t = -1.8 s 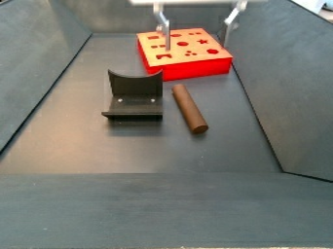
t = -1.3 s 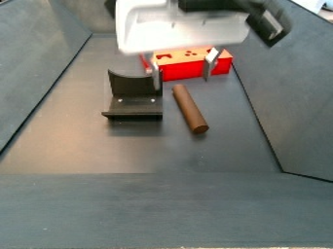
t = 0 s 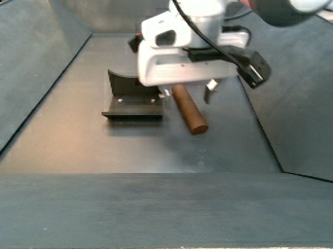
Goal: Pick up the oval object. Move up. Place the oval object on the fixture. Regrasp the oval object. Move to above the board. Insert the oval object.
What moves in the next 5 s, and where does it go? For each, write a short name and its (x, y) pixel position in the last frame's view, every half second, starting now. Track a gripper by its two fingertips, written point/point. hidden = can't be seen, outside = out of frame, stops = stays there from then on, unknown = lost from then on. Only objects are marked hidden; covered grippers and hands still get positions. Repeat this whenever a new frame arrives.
brown oval peg: (189, 109) (190, 109) (193, 109) (200, 108) (199, 107) (198, 103) (199, 87) (202, 64) (200, 38) (189, 18) (168, 13)
gripper: (171, 108)/(205, 103) (181, 112)/(215, 109) (180, 112)/(214, 109) (189, 112)/(205, 110) (187, 109)/(202, 108) (186, 107)/(202, 106) (188, 90)/(205, 89) (189, 70)/(207, 70) (193, 41)/(213, 41) (176, 20)/(195, 22) (156, 17)/(175, 19)

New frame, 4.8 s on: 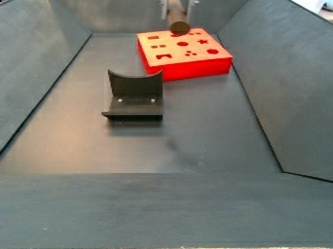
brown oval peg: (176, 13) (156, 12) (142, 20) (133, 21) (134, 26) (136, 56) (134, 78) stops
gripper: (165, 17)/(184, 19) (147, 17)/(166, 19) (130, 24)/(150, 26) (123, 23)/(143, 24) (124, 25)/(144, 26) (126, 58)/(144, 57) (126, 84)/(142, 84) (116, 85)/(152, 85) (110, 61)/(150, 61) (111, 42)/(154, 41) (133, 42)/(176, 42)

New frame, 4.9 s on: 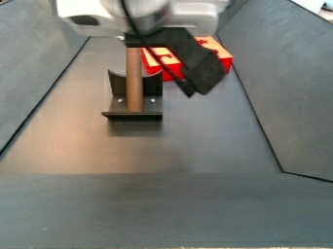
gripper: (129, 42)/(171, 42) (151, 41)/(194, 43) (170, 51)/(204, 57) (173, 52)/(203, 60) (175, 55)/(199, 60) (177, 59)/(194, 58) (182, 62)/(189, 51) (187, 64)/(187, 50) (187, 64)/(189, 50) (177, 63)/(180, 48) (161, 63)/(161, 48)

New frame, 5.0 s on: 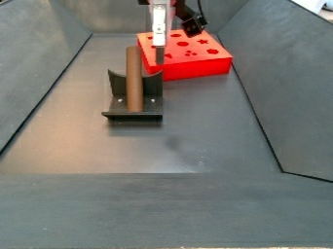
brown oval peg: (134, 79) (134, 79) (134, 79) (124, 61) (112, 33) (107, 6) (127, 3) (168, 0) hidden hidden hidden
gripper: (161, 63)/(161, 48) (150, 64)/(146, 49) (141, 64)/(135, 49) (132, 46)/(128, 38) (122, 17)/(117, 5) outside outside outside outside outside outside

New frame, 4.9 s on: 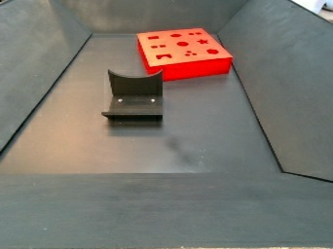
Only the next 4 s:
brown oval peg: hidden hidden hidden (188, 1) (187, 4) (183, 8) (178, 12) (177, 16) (177, 19)

